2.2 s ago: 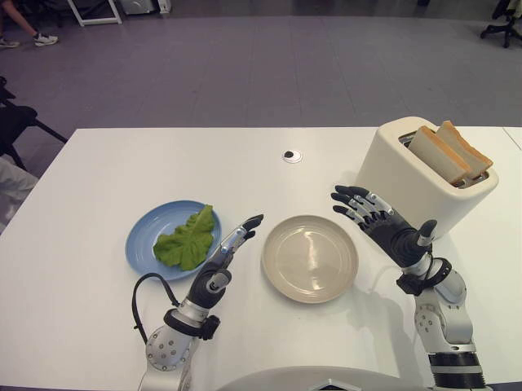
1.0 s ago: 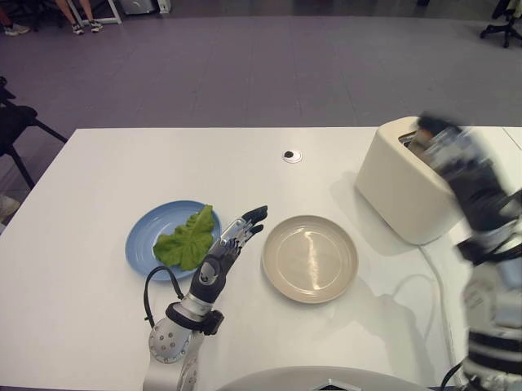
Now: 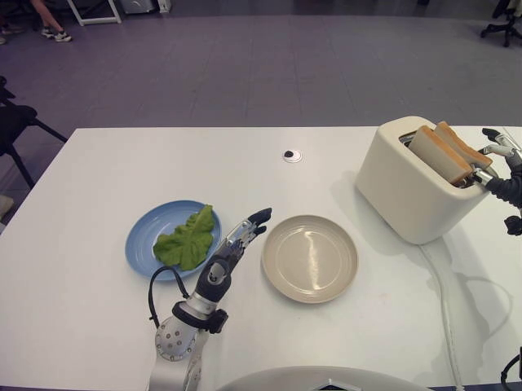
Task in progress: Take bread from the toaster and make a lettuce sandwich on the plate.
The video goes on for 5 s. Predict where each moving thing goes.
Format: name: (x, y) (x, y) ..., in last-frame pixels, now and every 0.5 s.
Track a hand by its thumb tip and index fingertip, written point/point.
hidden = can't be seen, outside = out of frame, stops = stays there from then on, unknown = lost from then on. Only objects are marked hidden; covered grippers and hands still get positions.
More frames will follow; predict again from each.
slice of white bread: (458, 156) (519, 59) (393, 163) (302, 244) (309, 257) stops
green lettuce leaf: (187, 242) (187, 242) (187, 242) (187, 242) (187, 242) (190, 241) (206, 236) (223, 230) (261, 237) (315, 252) (314, 252)
left robot hand: (217, 268)/(272, 209) (217, 268)/(271, 208) (217, 268)/(271, 207) (216, 266)/(271, 206) (208, 261)/(247, 206) (185, 249)/(163, 212) (203, 240)/(191, 214) (220, 232)/(218, 217) (259, 243)/(260, 220) (311, 267)/(311, 225) (277, 255)/(278, 205)
right robot hand: (472, 169)/(480, 152) outside outside (313, 257)/(301, 231) (331, 324)/(294, 266) (333, 302)/(298, 240) (337, 291)/(304, 228) (340, 279)/(309, 217) (345, 264)/(320, 201) (352, 246)/(334, 184) (392, 216)/(386, 160)

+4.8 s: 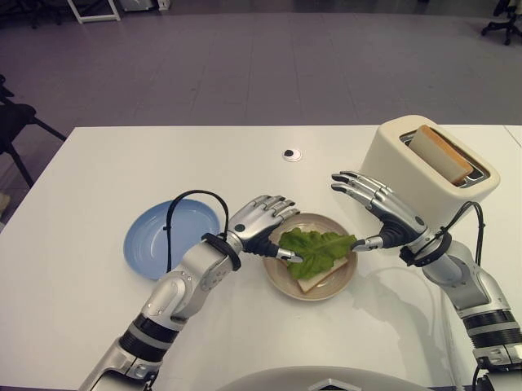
slice of white bread: (310, 257) (310, 257) (310, 257) (310, 257) (310, 257) (307, 268) (303, 263) (299, 254) (297, 250) (293, 245) (288, 229)
slice of white bread: (437, 160) (437, 160) (439, 158) (383, 176) (326, 194) (303, 243) (295, 253) (292, 247) (287, 241) (283, 236) (278, 220)
green lettuce leaf: (314, 252) (314, 252) (314, 252) (314, 252) (314, 252) (309, 265) (304, 260) (301, 251) (299, 247) (295, 241) (290, 226)
beige plate: (309, 257) (309, 257) (309, 257) (309, 257) (309, 257) (306, 265) (303, 261) (297, 255) (295, 253) (291, 247) (286, 230)
left robot hand: (303, 261)/(300, 211) (239, 248)/(245, 196) (247, 256)/(256, 204) (248, 257)/(258, 206) (250, 259)/(259, 209) (254, 262)/(265, 212) (280, 286)/(290, 236) (294, 309)/(297, 254) (272, 321)/(276, 280) (243, 325)/(248, 318) (257, 300)/(266, 277)
right robot hand: (351, 248)/(331, 187) (454, 168)/(467, 120) (449, 173)/(460, 150) (396, 182)/(405, 160) (343, 191)/(349, 170) (321, 250)/(318, 230) (338, 309)/(304, 254) (362, 274)/(328, 212) (374, 291)/(344, 251) (344, 312)/(335, 305) (340, 278)/(317, 261)

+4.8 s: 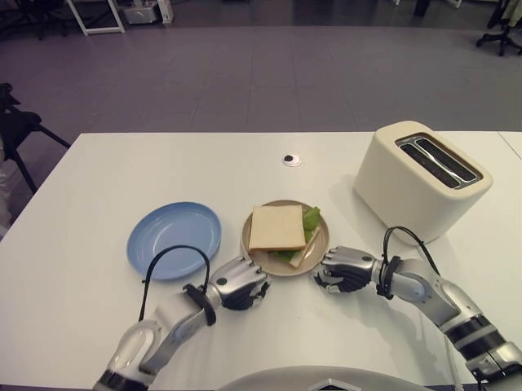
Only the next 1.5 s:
slice of white bread: (287, 236) (289, 218) (291, 203) (291, 203)
slice of white bread: (277, 228) (280, 209) (281, 194) (281, 194)
green lettuce leaf: (290, 233) (292, 215) (294, 200) (294, 200)
beige plate: (285, 238) (288, 219) (290, 204) (290, 204)
left robot hand: (260, 301)/(265, 293) (251, 297)/(266, 254) (235, 290)/(264, 218) (200, 273)/(251, 201)
right robot hand: (324, 288)/(316, 279) (363, 265)/(320, 234) (403, 245)/(326, 197) (436, 239)/(336, 195)

